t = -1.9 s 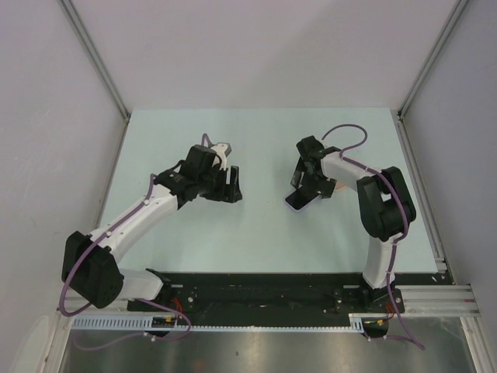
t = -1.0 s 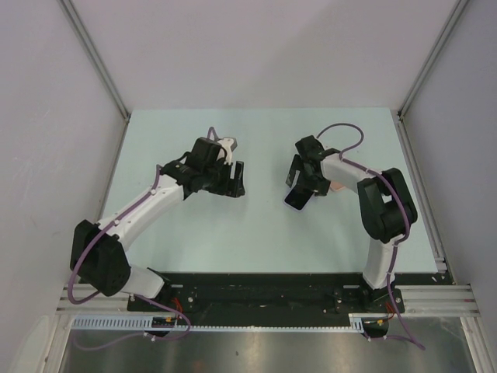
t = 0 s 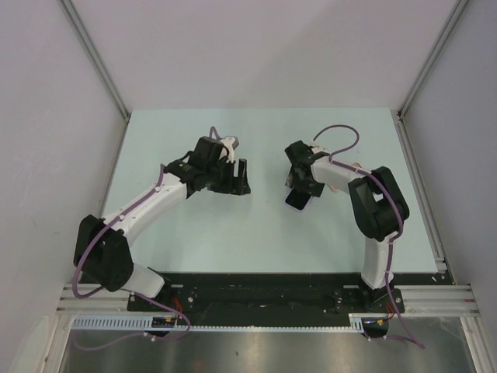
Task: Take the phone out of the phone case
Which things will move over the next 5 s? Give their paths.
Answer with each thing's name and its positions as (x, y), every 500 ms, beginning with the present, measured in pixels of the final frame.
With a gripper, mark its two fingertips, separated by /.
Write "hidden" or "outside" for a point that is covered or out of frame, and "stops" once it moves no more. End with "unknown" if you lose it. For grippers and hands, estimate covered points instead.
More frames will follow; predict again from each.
purple phone with black screen: (301, 193) (278, 201) (270, 207) (269, 207) (268, 188) (267, 177) (266, 174) (263, 173) (259, 178) stops
lavender phone case: (301, 193) (278, 201) (270, 207) (269, 207) (268, 188) (267, 177) (266, 174) (263, 173) (259, 178) stops
robot's left gripper: (231, 189)/(250, 191) (245, 193)/(260, 185) (258, 196)/(271, 187) (270, 195)/(271, 194) (266, 175)/(266, 174) (268, 162)/(268, 161) (266, 159)/(267, 158) (265, 158)/(265, 157) (264, 162)/(264, 160) (261, 162)/(261, 160) (257, 165)/(257, 163)
robot's right gripper: (294, 188)/(313, 195) (270, 195)/(289, 198) (260, 204)/(278, 205) (260, 203)/(278, 204) (284, 183)/(293, 190) (279, 188)/(280, 190) (277, 193)/(277, 194) (272, 194)/(272, 194) (268, 197)/(268, 197) stops

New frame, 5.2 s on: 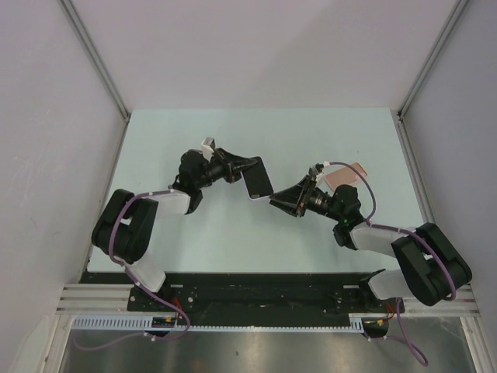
purple phone with black screen: (257, 178) (255, 175) (254, 174) (259, 170) (263, 169) (264, 169) (263, 168) (263, 168) (261, 169) (258, 169) (256, 170)
lavender phone case: (257, 178) (255, 175) (254, 174) (259, 170) (263, 170) (264, 169) (263, 168) (263, 169) (261, 169) (258, 169) (256, 172)
robot's left gripper: (256, 162)/(256, 161) (253, 159)/(253, 157) (253, 158)/(253, 156) (259, 166)/(258, 156) (265, 167)/(265, 166) (266, 167)/(265, 165) (265, 166)/(265, 164) stops
robot's right gripper: (270, 195)/(270, 200) (268, 188)/(267, 194) (262, 183)/(262, 184) (268, 180)/(268, 181) (272, 177)/(271, 179) (279, 175)/(278, 179) (278, 177)/(278, 179) (277, 182)/(277, 183) (274, 184)/(274, 184) (270, 188)/(270, 186) (263, 193)/(264, 191)

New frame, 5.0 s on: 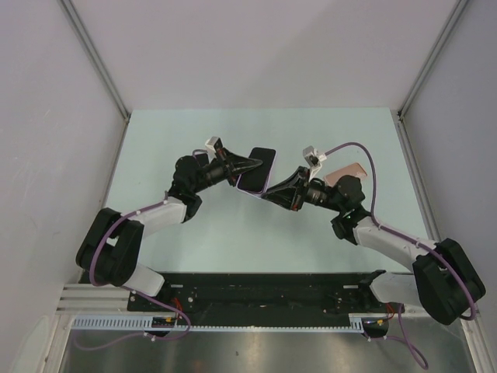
purple phone with black screen: (256, 170) (252, 161) (251, 156) (253, 158) (275, 170) (277, 191) (274, 201) (271, 200) (272, 199) (274, 199) (278, 198)
lavender phone case: (256, 172) (252, 163) (251, 158) (254, 159) (276, 170) (279, 192) (278, 202) (276, 202) (276, 201) (277, 200) (280, 199)
robot's left gripper: (263, 164)/(263, 162) (258, 154)/(258, 152) (253, 150)/(253, 148) (258, 158)/(258, 152) (258, 182)/(270, 171) (255, 200)/(271, 190) (253, 208)/(268, 200) (258, 204)/(270, 199) (258, 208)/(268, 204) (265, 211)/(274, 210) (277, 210)/(277, 210)
robot's right gripper: (262, 194)/(263, 192) (263, 179)/(264, 178) (255, 168)/(256, 169) (260, 170)/(261, 170) (295, 186)/(296, 186) (293, 209)/(294, 209) (272, 205)/(273, 205) (273, 205)/(274, 205) (275, 204)/(276, 204) (277, 205)/(278, 205) (280, 204)/(281, 204)

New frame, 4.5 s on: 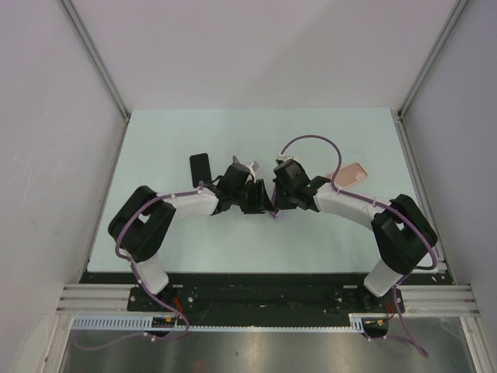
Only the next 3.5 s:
purple phone with black screen: (274, 199) (278, 198) (266, 185) (251, 169) (242, 157) stops
lavender phone case: (277, 200) (280, 199) (295, 195) (309, 181) (315, 164) stops
robot's left gripper: (265, 211)/(274, 210) (277, 210)/(277, 210) (278, 200)/(278, 200) (248, 188)/(248, 188) (235, 166)/(235, 166) (234, 154)/(235, 154) (226, 152)/(250, 154) (202, 179)/(228, 180)
robot's right gripper: (278, 205)/(279, 205) (281, 204)/(281, 204) (289, 196)/(290, 195) (313, 192)/(314, 192) (319, 166)/(324, 170) (329, 145)/(348, 159) (353, 162)/(378, 175) (359, 183)/(385, 197)

